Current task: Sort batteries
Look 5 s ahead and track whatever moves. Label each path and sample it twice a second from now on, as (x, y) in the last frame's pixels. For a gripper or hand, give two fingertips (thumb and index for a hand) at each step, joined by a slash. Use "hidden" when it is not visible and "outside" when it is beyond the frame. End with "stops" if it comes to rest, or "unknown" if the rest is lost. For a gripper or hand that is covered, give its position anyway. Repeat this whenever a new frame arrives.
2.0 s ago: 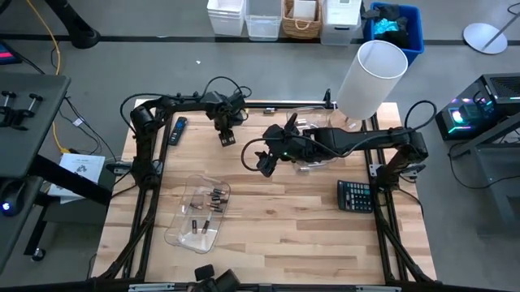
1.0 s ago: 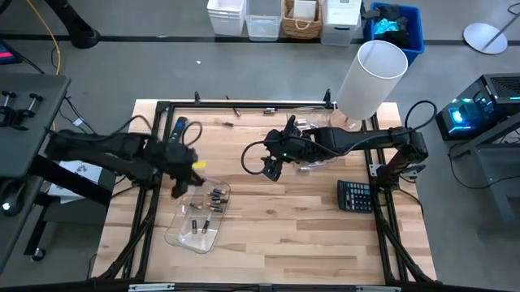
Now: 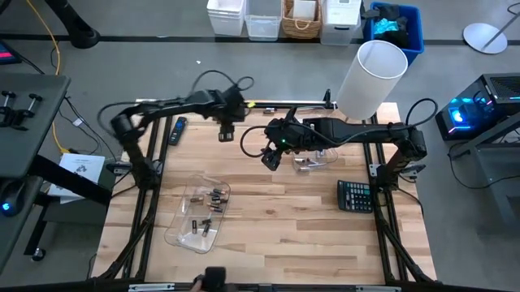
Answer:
black and copper battery: (197, 200) (197, 200) (197, 200) (197, 200) (197, 200) hidden hidden (206, 182) (206, 177) stops
black and copper battery: hidden hidden hidden hidden hidden hidden (194, 204) (198, 185) (199, 181) stops
clear tray of dark batteries: (198, 214) (198, 214) (198, 214) (198, 214) (198, 214) (198, 214) (200, 208) (208, 181) (208, 173) stops
hand on the left: (203, 290)/(201, 280) (210, 282)/(207, 266) (205, 279)/(204, 263) outside outside outside outside outside outside outside (227, 280)/(241, 275)
robot's left gripper: (232, 119)/(232, 128) (234, 116)/(234, 124) (229, 123)/(229, 130) (234, 132)/(235, 133) (204, 185)/(204, 186) (206, 197)/(205, 205) (214, 179)/(213, 180) (217, 147)/(217, 147) (231, 112)/(231, 112) (236, 104)/(239, 106) (235, 109)/(243, 110)

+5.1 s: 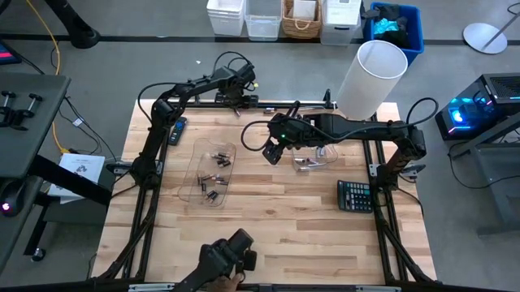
black and copper battery: (236, 112) (233, 116) (232, 118) (232, 120) (231, 122) hidden hidden (214, 172) stops
black and copper battery: (271, 109) (271, 109) (271, 109) (271, 109) (271, 109) (271, 109) (271, 109) hidden hidden (265, 137) (271, 156)
hand on the left: (227, 280)/(241, 275) (223, 283)/(236, 282) outside outside outside outside outside (245, 285)/(262, 280) (241, 283)/(260, 278) (226, 273)/(251, 278) outside
robot's left gripper: (235, 108)/(243, 109) (233, 113)/(242, 113) (232, 119)/(237, 120) (230, 122)/(234, 124) (234, 115)/(235, 116) (217, 150)/(217, 152) (222, 153)/(227, 161) (259, 101)/(267, 106) (268, 108)/(274, 113) (268, 109)/(272, 113) (262, 119)/(264, 123)
robot's right gripper: (265, 145)/(275, 134) (267, 146)/(276, 134) (268, 144)/(277, 132) (268, 144)/(277, 133) (268, 145)/(277, 133) (269, 140)/(278, 128) (270, 136)/(279, 125) (266, 119)/(277, 110) stops

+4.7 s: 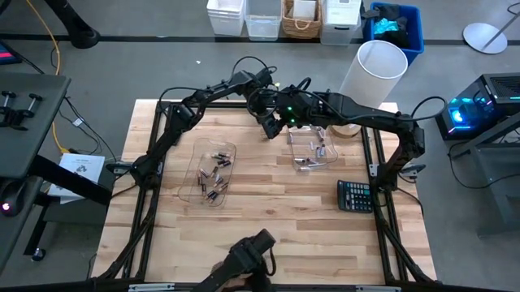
black and copper battery: (265, 137) (276, 173) hidden hidden hidden hidden hidden hidden hidden hidden hidden
clear tray of silver batteries: (312, 140) (312, 140) (311, 138) (310, 135) (311, 133) (311, 132) stops
robot's left gripper: (264, 118)/(266, 122) (258, 123)/(260, 126) (259, 116)/(259, 117) (238, 118)/(238, 118) (234, 122)/(234, 122) stops
robot's right gripper: (265, 120)/(277, 113) (272, 124)/(283, 116) (288, 189)/(299, 181) (287, 181)/(298, 175) (296, 177)/(309, 172) (300, 176)/(311, 169) (299, 178)/(307, 172) (299, 186)/(306, 180) (298, 196)/(305, 190) (300, 202)/(302, 200) (286, 191)/(294, 185)

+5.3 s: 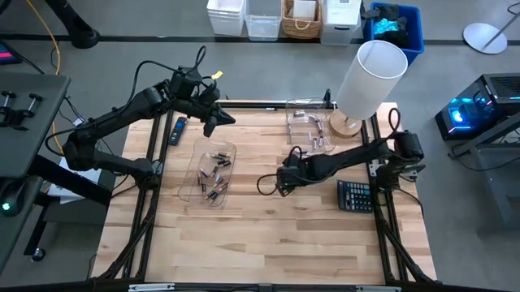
robot's left gripper: (234, 121)/(234, 121) (234, 121)/(234, 121) (234, 121)/(234, 121) (235, 120)/(235, 120) (232, 111)/(232, 111) (240, 111)/(240, 111) (255, 110)/(255, 110) (248, 96)/(248, 96) (245, 98)/(245, 98) stops
robot's right gripper: (286, 183)/(296, 176) (285, 186)/(293, 180) (261, 189)/(262, 188) (218, 167)/(219, 164) (234, 152)/(240, 140) (268, 105)/(277, 102) (262, 100)/(269, 97) (264, 110)/(270, 105) (263, 115)/(270, 110) (263, 113)/(270, 109) (262, 115)/(270, 113)

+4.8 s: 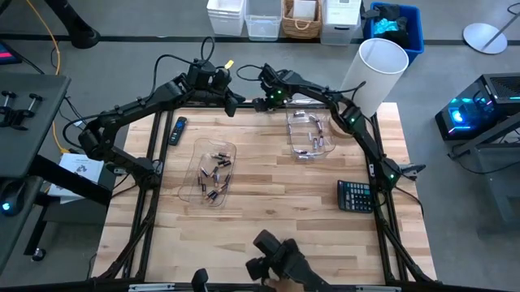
silver battery: (270, 109) (272, 114) (275, 122) (277, 130) (279, 140) (281, 149) (282, 156) (282, 161) (282, 164) (283, 166) hidden
hand on the right: (283, 282)/(267, 281) (280, 285)/(265, 286) (285, 287)/(271, 286) (285, 282)/(286, 269) (286, 286)/(290, 273) outside outside outside outside outside outside
robot's left gripper: (245, 99)/(245, 99) (244, 101)/(244, 101) (243, 102)/(243, 102) (243, 102)/(243, 102) (243, 103)/(243, 103) (243, 107)/(243, 107) (243, 110)/(243, 110) (242, 82)/(242, 82) (233, 100)/(233, 100) (223, 80)/(223, 80) (224, 78)/(224, 78)
robot's right gripper: (262, 111)/(270, 109) (256, 116)/(264, 115) (263, 114)/(271, 111) (263, 125)/(267, 118) (272, 139)/(273, 131) (273, 148)/(274, 139) (274, 157)/(274, 148) (272, 145)/(273, 135) (281, 154)/(280, 144) (281, 165)/(279, 154) (282, 172)/(278, 162)

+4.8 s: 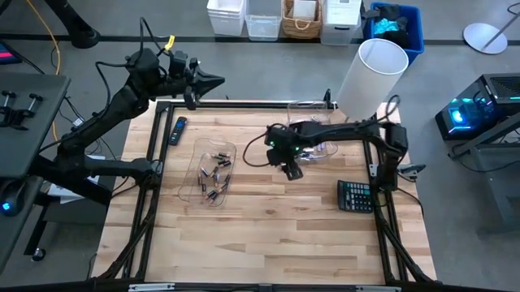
black and copper battery: (203, 173) (203, 173) (203, 173) (203, 173) (203, 173) (203, 173) (203, 173) (203, 164) (202, 156) hidden hidden
black and copper battery: (199, 181) (199, 181) (199, 181) (199, 181) (199, 181) (199, 181) (199, 181) (200, 171) (200, 161) hidden hidden
black and copper battery: (214, 172) (214, 172) (214, 172) (214, 172) (214, 172) (214, 172) (214, 172) (216, 161) (213, 150) (209, 146) (207, 144)
black and copper battery: (227, 178) (227, 178) (227, 178) (227, 178) (227, 178) (227, 178) (227, 178) (229, 167) (228, 155) stops
clear tray of dark batteries: (208, 173) (208, 173) (208, 173) (208, 173) (208, 173) (208, 173) (208, 173) (210, 161) (211, 150) stops
robot's left gripper: (224, 80)/(224, 80) (224, 77)/(224, 77) (224, 76)/(224, 76) (220, 71)/(220, 71) (221, 77)/(221, 77) (215, 157)/(215, 157) (220, 158)/(220, 158) (219, 137)/(219, 137) (208, 123)/(208, 123) (219, 126)/(219, 126) (242, 138)/(242, 138)
robot's right gripper: (282, 169)/(278, 159) (284, 172)/(280, 163) (282, 173)/(281, 172) (291, 131)/(291, 130) (312, 136)/(316, 131) (309, 129)/(317, 121) (310, 123)/(319, 115) (309, 123)/(319, 115) (309, 122)/(319, 116) (310, 124)/(320, 116) (310, 128)/(311, 128)

